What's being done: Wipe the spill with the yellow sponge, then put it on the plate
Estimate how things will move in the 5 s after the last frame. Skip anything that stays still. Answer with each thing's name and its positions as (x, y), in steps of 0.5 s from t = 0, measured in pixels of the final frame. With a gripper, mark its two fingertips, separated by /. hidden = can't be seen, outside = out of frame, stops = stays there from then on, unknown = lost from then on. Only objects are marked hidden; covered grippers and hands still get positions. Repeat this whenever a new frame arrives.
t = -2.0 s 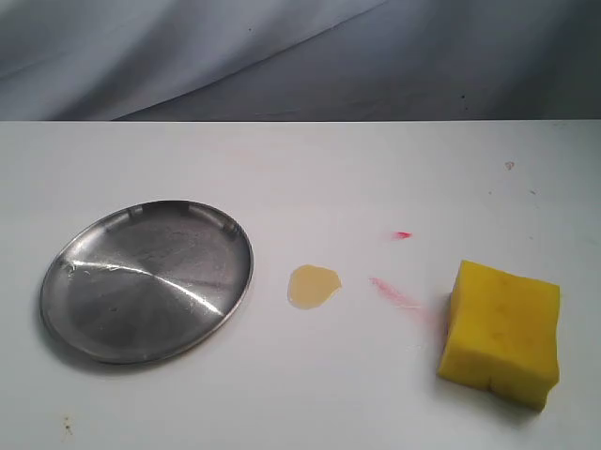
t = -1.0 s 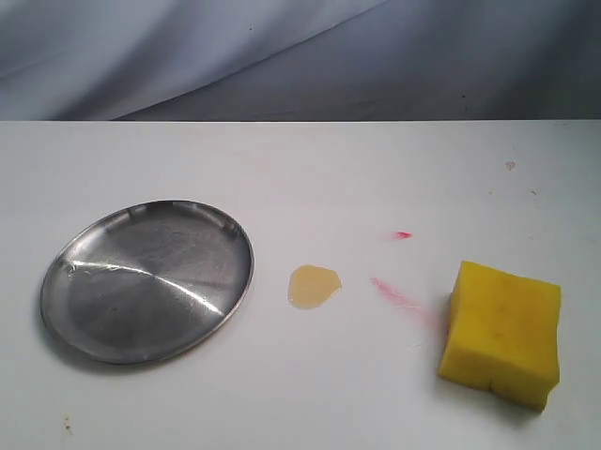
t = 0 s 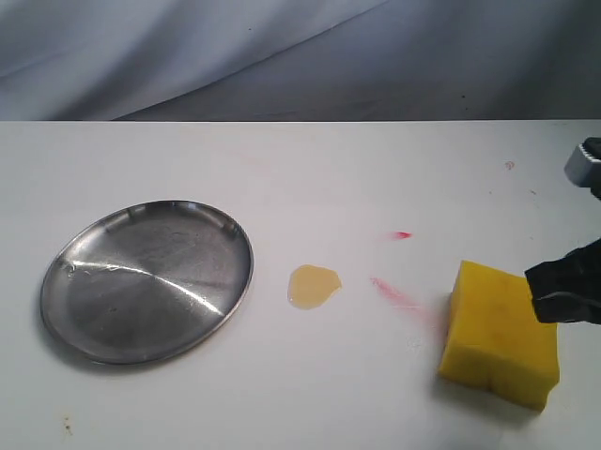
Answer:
yellow sponge: (501, 333) (501, 333) (499, 335) (456, 327) (358, 310) (305, 312) (320, 278) (353, 270) (350, 304) (335, 278) (355, 237)
robot's right gripper: (536, 306)/(553, 305) (520, 311)/(588, 312) (494, 336)/(542, 344) (505, 324)/(519, 326) (352, 300)/(364, 298) (298, 317)/(308, 316) (331, 268)/(341, 270) (360, 262)/(369, 261) (349, 319)/(357, 314) (338, 295)/(347, 291) (342, 230)/(350, 228)

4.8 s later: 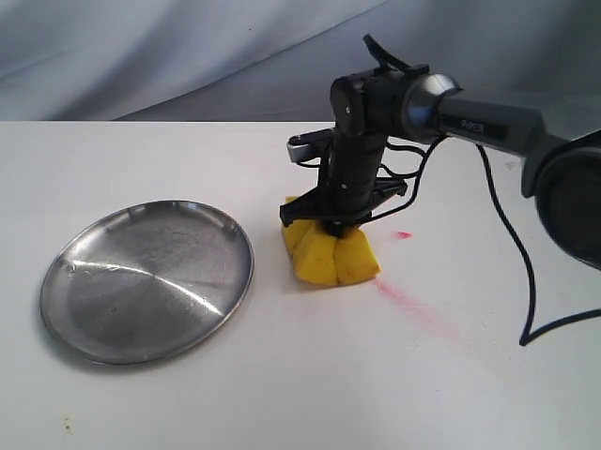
yellow sponge: (329, 242) (395, 230) (364, 334) (381, 278) (375, 282) (365, 291) (360, 267) (354, 243) (391, 256) (316, 312) (222, 252)
robot's right gripper: (330, 243)/(338, 241) (394, 227)/(401, 224) (364, 325)/(371, 319) (358, 283)/(365, 278) (414, 247)/(422, 244) (348, 327)/(355, 322) (337, 308)/(344, 305) (359, 243)/(367, 241) (413, 260)/(421, 258) (345, 349)/(352, 344) (222, 238)/(231, 235)

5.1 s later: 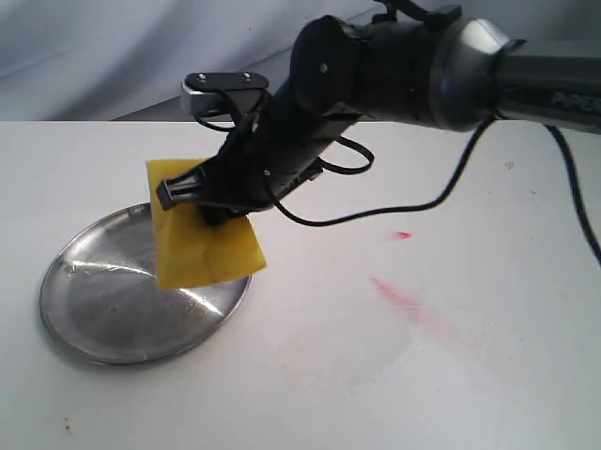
yellow sponge: (201, 225) (177, 227) (159, 261) stops
robot's right gripper: (205, 218)/(213, 216) (176, 220)/(185, 219) (152, 222)/(206, 214) (179, 198)/(180, 198) (299, 273)/(299, 273) (589, 226)/(589, 226) outside outside stops

